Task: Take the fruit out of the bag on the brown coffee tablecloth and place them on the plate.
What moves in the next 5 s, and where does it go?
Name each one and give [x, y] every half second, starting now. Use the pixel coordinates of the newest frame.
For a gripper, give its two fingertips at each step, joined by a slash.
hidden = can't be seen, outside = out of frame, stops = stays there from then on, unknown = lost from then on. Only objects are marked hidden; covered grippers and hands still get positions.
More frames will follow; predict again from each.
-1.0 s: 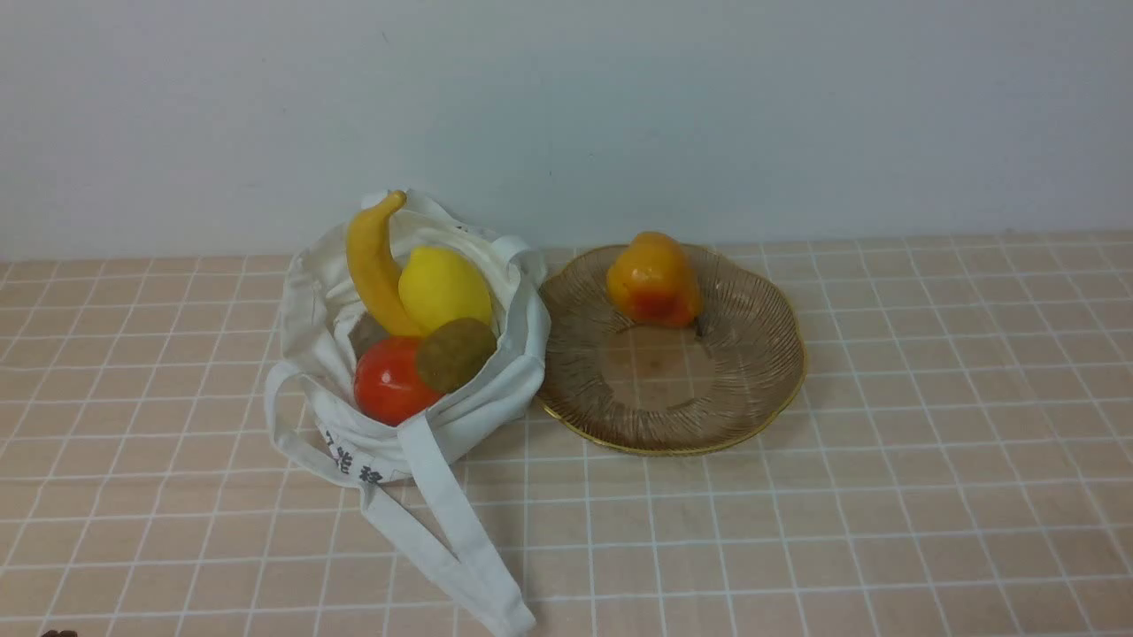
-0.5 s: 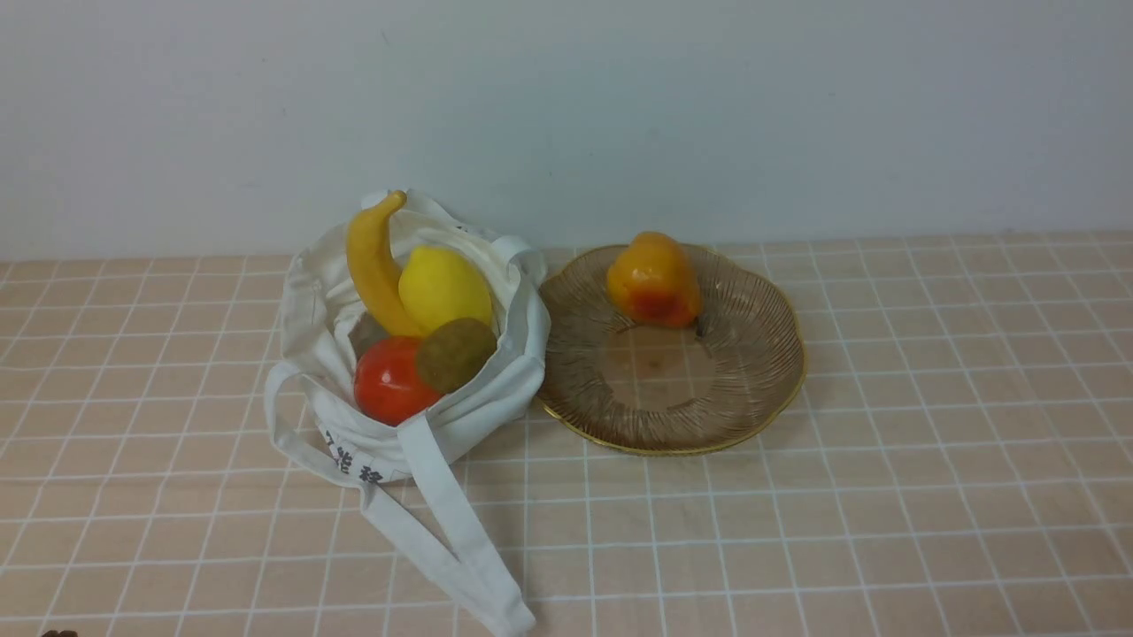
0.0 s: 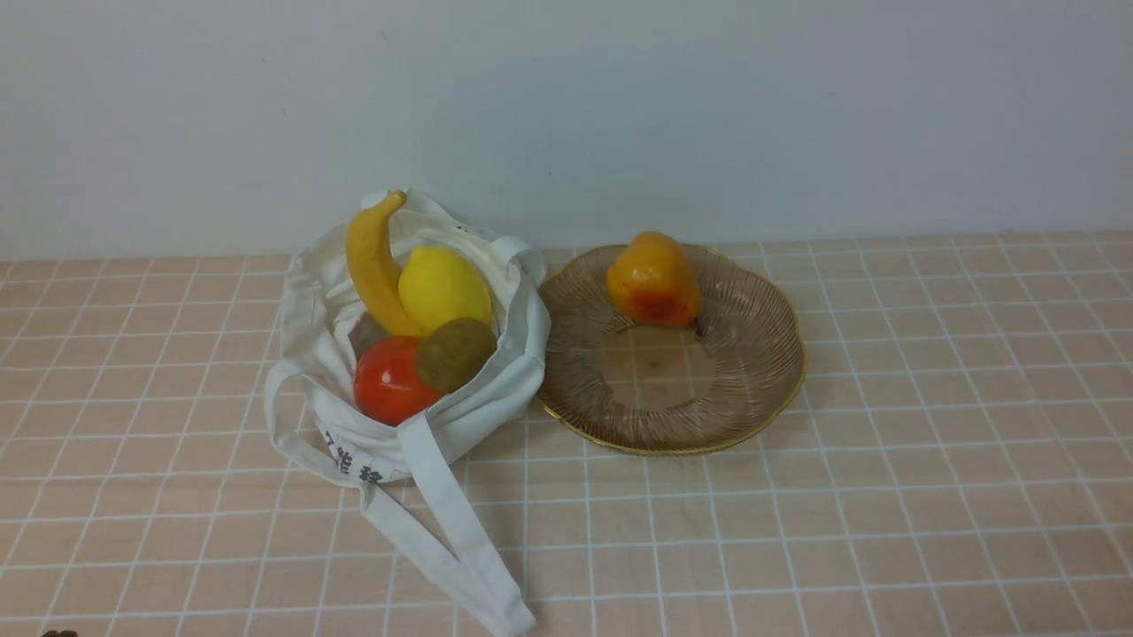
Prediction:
yellow banana: [382, 287] [382, 287] [382, 287] [382, 287] [382, 287] [382, 287] [382, 287] [382, 288] [361, 267] [488, 296] [616, 326]
yellow lemon: [446, 292] [446, 292] [446, 292] [446, 292] [446, 292] [446, 292] [446, 292] [446, 290] [464, 276] [459, 283] [454, 290]
red apple: [398, 380] [398, 380] [398, 380] [398, 380] [398, 380] [398, 380] [398, 380] [398, 380] [397, 384] [398, 369] [399, 354]
brown kiwi: [455, 356] [455, 356] [455, 356] [455, 356] [455, 356] [455, 356] [455, 356] [455, 356] [457, 359] [430, 372] [404, 385]
robot's left gripper: outside outside [125, 622]/[125, 622] [114, 570]/[114, 570] [188, 569]/[188, 569] [241, 343]/[243, 343] [319, 222]/[377, 236] [397, 190]/[440, 225] [354, 153]/[362, 162] outside [549, 149]/[561, 152]

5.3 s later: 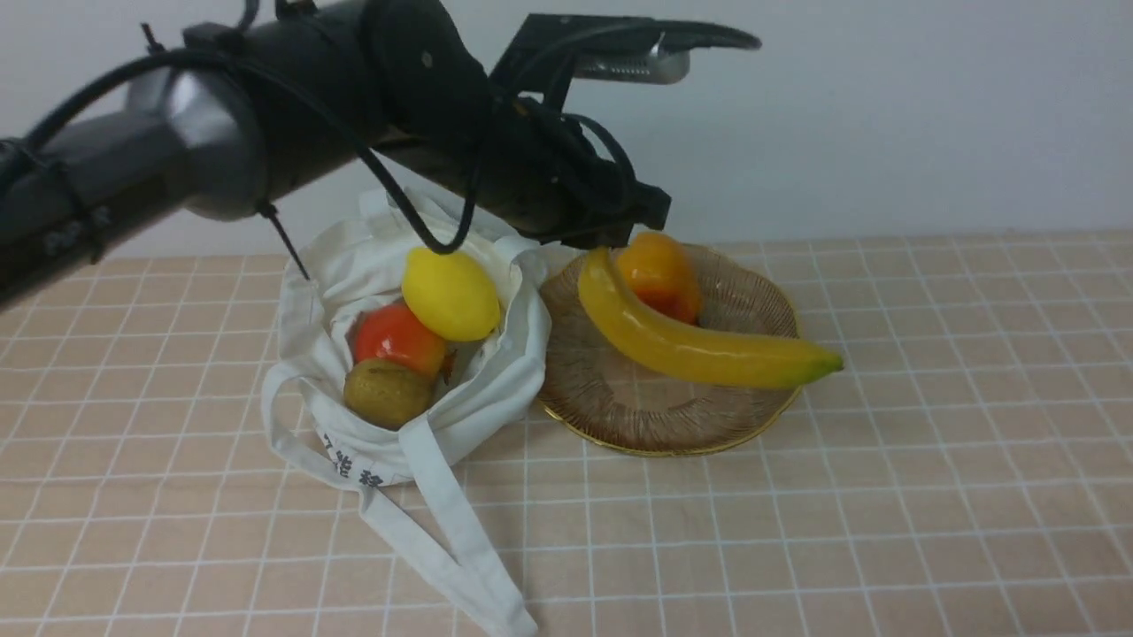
yellow banana: [692, 343] [676, 334] [665, 333] [669, 357] stops
robot's left gripper: [612, 229]/[622, 231] [619, 221]/[639, 221] [587, 159]/[639, 168] [342, 153]/[342, 153] [82, 399]/[82, 399] outside outside outside outside stops

